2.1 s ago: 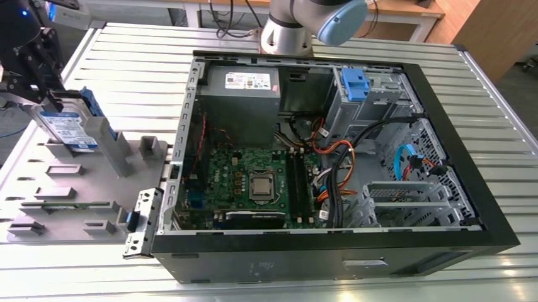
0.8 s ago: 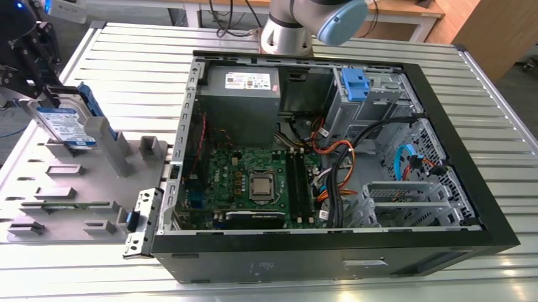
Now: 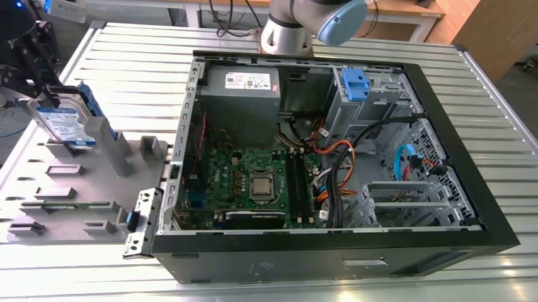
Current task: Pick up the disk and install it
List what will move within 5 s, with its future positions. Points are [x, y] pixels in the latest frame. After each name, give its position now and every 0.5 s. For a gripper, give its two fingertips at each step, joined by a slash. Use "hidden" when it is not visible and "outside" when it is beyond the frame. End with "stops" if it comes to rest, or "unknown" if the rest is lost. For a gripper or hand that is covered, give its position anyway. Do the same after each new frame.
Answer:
hard disk in blue caddy: [71, 121] [70, 119] [69, 117] [68, 116] [68, 116] [68, 115] [67, 114] [65, 112] [63, 107] [57, 98] [52, 90]
gripper: [65, 101]/[58, 112] [63, 99]/[57, 110] [61, 96]/[55, 107] [61, 95]/[54, 107] [61, 95]/[54, 107] [60, 95]/[54, 106] [59, 93]/[52, 105] [57, 91]/[51, 102] [54, 86]/[47, 97] [49, 79]/[41, 90] [44, 72]/[36, 83]

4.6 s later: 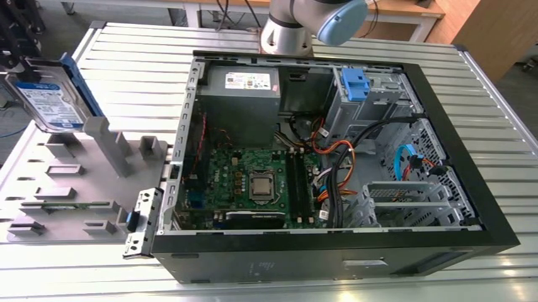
hard disk in blue caddy: [55, 96] [51, 89] [47, 83] [45, 80] [43, 76] [40, 72] [40, 72] [38, 69] [35, 64] [31, 58] [29, 54]
gripper: [48, 77]/[40, 89] [43, 70]/[35, 82] [37, 62]/[29, 74] [31, 53]/[22, 65] [29, 51]/[20, 63] [29, 51]/[20, 62] [29, 51]/[20, 62] [26, 46]/[17, 58] [22, 41]/[12, 52] [16, 33]/[6, 45] [14, 30]/[4, 42]

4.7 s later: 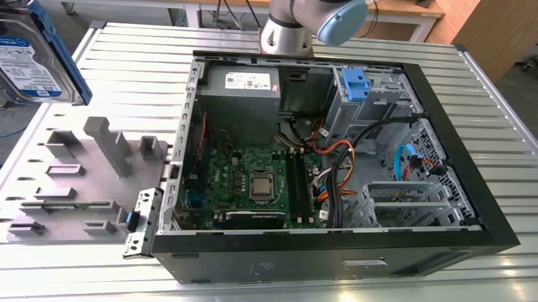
hard disk in blue caddy: [29, 55] [28, 53] [27, 51] [26, 49] [23, 45] [19, 37] [14, 29] [10, 22] stops
gripper: [15, 31]/[5, 43] [14, 30]/[4, 42] [14, 30]/[4, 42] [13, 26]/[2, 38] [8, 19]/outside [2, 10]/outside outside outside outside stops

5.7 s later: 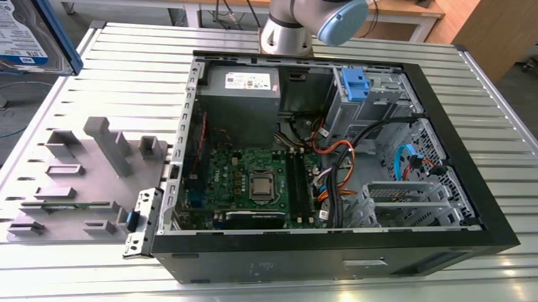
hard disk in blue caddy: [14, 18] [19, 18] [24, 18] [29, 18] [34, 18] [39, 18] [46, 18] [51, 18] [55, 19] stops

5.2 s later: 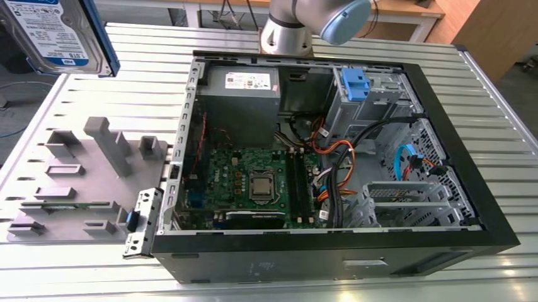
hard disk in blue caddy: [57, 19] [60, 19] [66, 19] [70, 20] [74, 20] [74, 20] [76, 20] [79, 20] [86, 20] [94, 21] [101, 21]
gripper: outside outside outside outside outside outside outside outside outside outside outside/[84, 0]

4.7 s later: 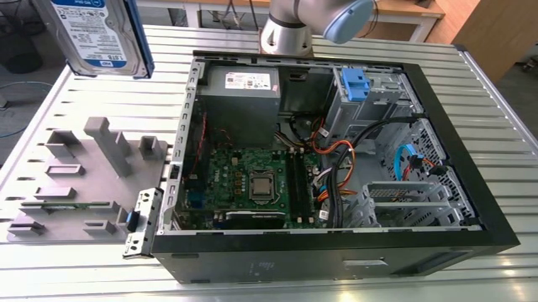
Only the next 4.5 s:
hard disk in blue caddy: [97, 21] [104, 21] [111, 22] [115, 22] [119, 22] [119, 22] [123, 22] [128, 23] [133, 23] [137, 23]
gripper: outside outside/[88, 0] outside/[96, 1] outside/[102, 1] outside/[105, 1] outside/[105, 1] outside/[108, 1] outside/[116, 2] outside/[121, 2] outside/[126, 2]

